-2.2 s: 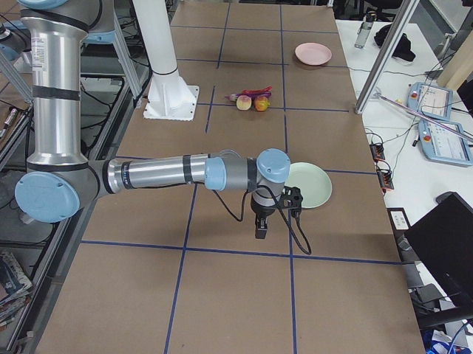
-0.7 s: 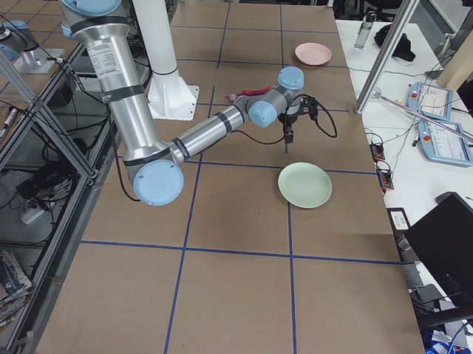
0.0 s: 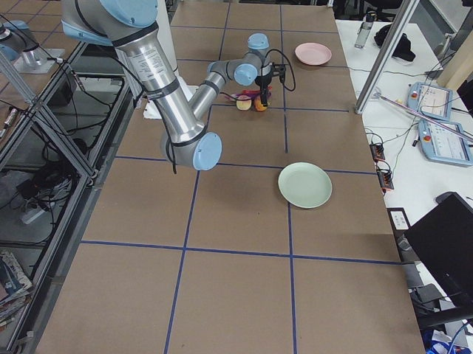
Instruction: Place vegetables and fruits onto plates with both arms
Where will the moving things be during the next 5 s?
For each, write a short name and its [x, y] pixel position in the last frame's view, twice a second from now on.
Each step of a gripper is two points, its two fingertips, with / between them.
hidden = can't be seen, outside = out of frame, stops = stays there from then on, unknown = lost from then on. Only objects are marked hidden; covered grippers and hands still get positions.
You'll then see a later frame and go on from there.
pale yellow-pink peach: [244, 103] [244, 103] [244, 103] [246, 100] [250, 94] [257, 100] [276, 144] [290, 178] [290, 186] stops
robot's right gripper: [263, 89]/[262, 101] [257, 87]/[256, 97] [249, 95]/[248, 104] [246, 98]/[245, 106] [248, 91]/[247, 97] [268, 91]/[267, 98] [290, 139]/[294, 148] [291, 173]/[297, 185] [295, 161]/[302, 176] [288, 116]/[290, 130] [267, 87]/[266, 99]

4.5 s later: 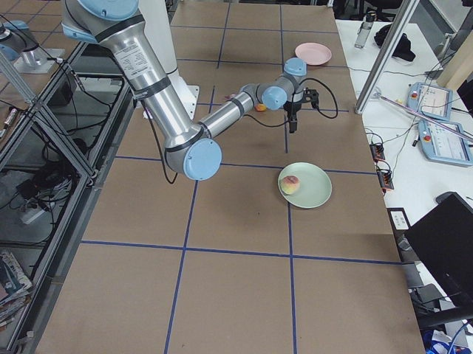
red-yellow pomegranate: [261, 103] [261, 103] [261, 103] [261, 103] [267, 104] [277, 106] [286, 108] [295, 126] [303, 157] [309, 178] [310, 178]
robot's right gripper: [289, 118]/[291, 133] [268, 88]/[267, 100] [259, 88]/[259, 99] [259, 94]/[259, 104] [260, 97]/[260, 107] [260, 99]/[260, 109] [275, 95]/[275, 104] [302, 129]/[306, 139] [307, 166]/[314, 178] [308, 167]/[317, 182] [320, 169]/[328, 187]

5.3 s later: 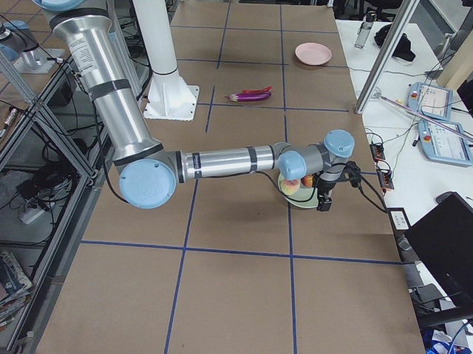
robot's left gripper: outside outside outside outside [273, 12]/[271, 17] [263, 47]/[263, 54] [249, 72]/[250, 81] [240, 87]/[244, 95] [238, 92]/[241, 100] [235, 95]/[238, 101] [238, 94]/[239, 97]
robot's right gripper: [314, 187]/[319, 208] [284, 208]/[286, 231] [265, 213]/[266, 237] [255, 218]/[258, 242] stops

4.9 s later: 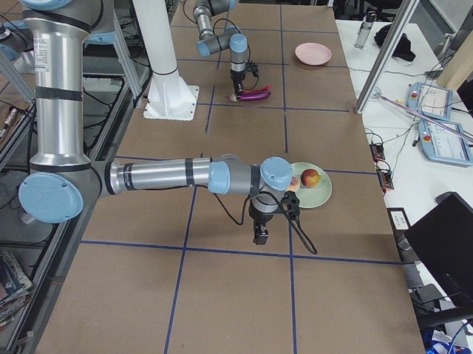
purple eggplant: [250, 96] [272, 80] [294, 64] [315, 48] [317, 49] [316, 53] stops
red chili pepper: [256, 91] [256, 91] [256, 91] [256, 91] [256, 91] [256, 91] [256, 91] [256, 91] [256, 91] [273, 77] [293, 60]
robot's left gripper: [237, 96]/[238, 99] [253, 84]/[254, 86] [288, 54]/[289, 56] [303, 50]/[304, 52] [302, 53]/[303, 57] [301, 46]/[304, 53] [277, 63]/[280, 71] [249, 85]/[251, 95] [243, 90]/[245, 98] [247, 91]/[248, 94] [276, 65]/[277, 68]

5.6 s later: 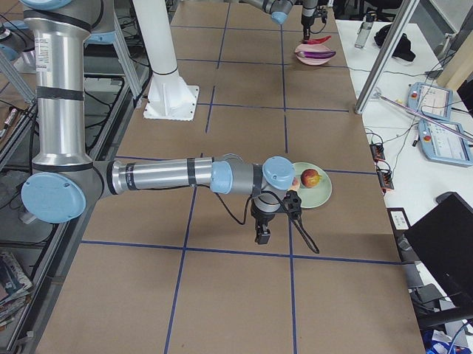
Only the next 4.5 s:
red chili pepper: [316, 41] [315, 47] stops
robot's left gripper: [303, 43]/[303, 46] [308, 45]/[308, 50] [309, 39]/[309, 48] [307, 16]/[305, 22] outside outside outside outside outside outside

